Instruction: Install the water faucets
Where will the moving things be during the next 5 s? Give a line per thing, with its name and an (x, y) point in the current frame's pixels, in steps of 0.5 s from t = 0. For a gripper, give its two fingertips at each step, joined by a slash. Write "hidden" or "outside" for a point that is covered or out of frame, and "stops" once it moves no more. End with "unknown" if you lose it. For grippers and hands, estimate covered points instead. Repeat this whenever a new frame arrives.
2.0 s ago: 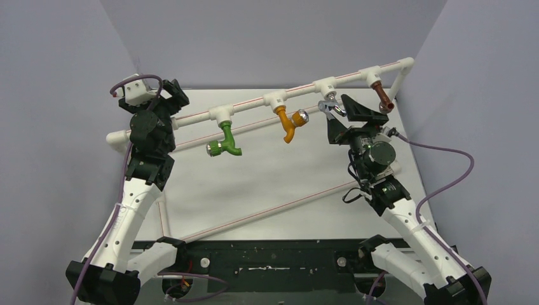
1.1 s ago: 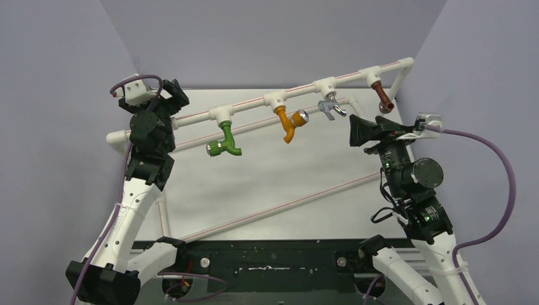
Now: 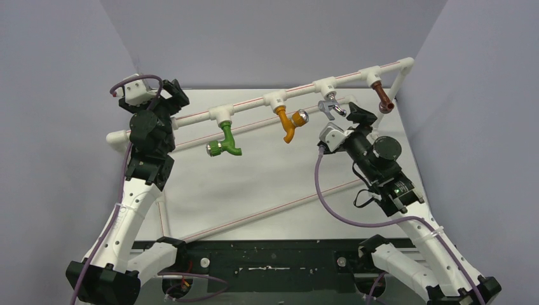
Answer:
robot's right gripper: (332, 123)/(348, 104) (327, 112)/(339, 98) (331, 102)/(334, 99) (332, 101)/(337, 99) (334, 100)/(338, 101) (337, 102)/(337, 105) (336, 101)/(335, 105) (336, 99)/(332, 109) (344, 102)/(338, 119) (352, 112)/(360, 122) (340, 118)/(367, 107)

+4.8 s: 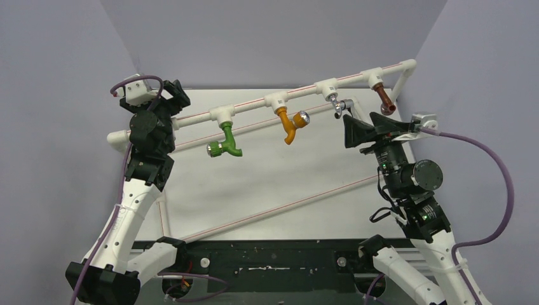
robot's right gripper: (346, 113)/(369, 111) (334, 123)/(358, 104) (330, 119)/(346, 101) (332, 108)/(344, 95) (336, 103)/(339, 99) (331, 104)/(337, 102) (328, 104)/(333, 104) (328, 102)/(330, 106) (329, 101)/(328, 105) (330, 100)/(328, 105) (334, 98)/(329, 112)

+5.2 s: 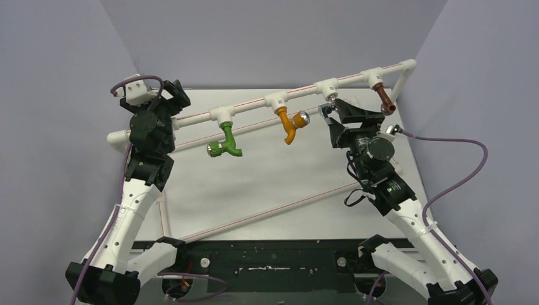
chrome faucet: (331, 108) (331, 108) (331, 108) (331, 108) (331, 108) (331, 106) (332, 103) (336, 99) (339, 100) stops
robot's right gripper: (336, 102)/(331, 117) (351, 113)/(360, 124) (333, 124)/(361, 111) (338, 133)/(353, 111) (337, 114)/(345, 96) (334, 105)/(337, 100) (334, 105)/(337, 102) (334, 103)/(339, 102) (336, 101)/(338, 104) (336, 103)/(335, 106) (335, 100)/(331, 110)

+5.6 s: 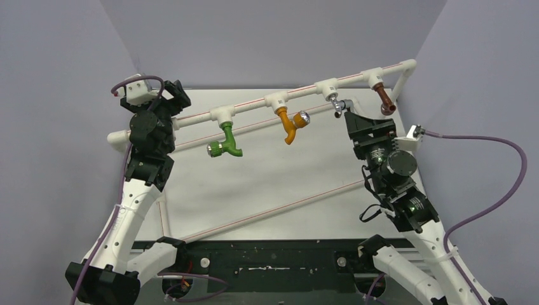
robot's right gripper: (347, 114)/(352, 127) (346, 115)/(374, 109) (332, 128)/(352, 107) (330, 116)/(341, 101) (337, 104)/(340, 100) (332, 105)/(337, 103) (331, 104)/(335, 106) (332, 102)/(331, 105) (334, 99)/(331, 105) (341, 100)/(334, 116) (342, 111)/(349, 124)

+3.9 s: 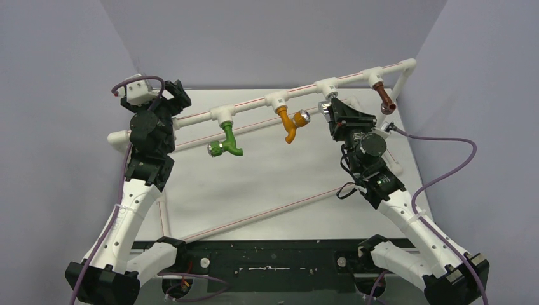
chrome faucet: (330, 106) (331, 107) (331, 107) (332, 108) (332, 108) (332, 108) (332, 108) (332, 107) (332, 104) (335, 101) (340, 99)
robot's right gripper: (333, 101)/(332, 104) (341, 96)/(333, 111) (340, 111)/(343, 127) (340, 111)/(362, 108) (339, 128)/(362, 107) (337, 133)/(348, 112) (333, 112)/(344, 94) (337, 107)/(344, 99) (336, 105)/(340, 102) stops

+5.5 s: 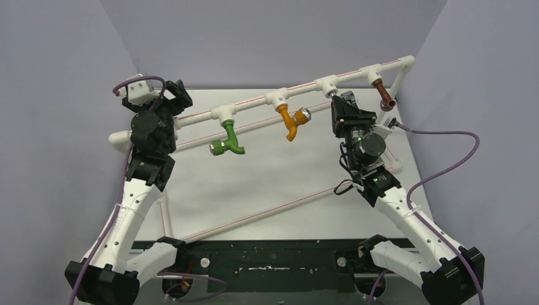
chrome faucet: (340, 99) (340, 101) (340, 103) (340, 103) (340, 103) (340, 103) (339, 104) (337, 105) (333, 105) stops
robot's right gripper: (335, 99)/(335, 102) (339, 96)/(337, 108) (345, 107)/(347, 120) (345, 115)/(366, 116) (336, 123)/(358, 106) (332, 113)/(346, 99) (338, 104)/(342, 101) (335, 104)/(340, 103) (332, 103)/(335, 104) stops

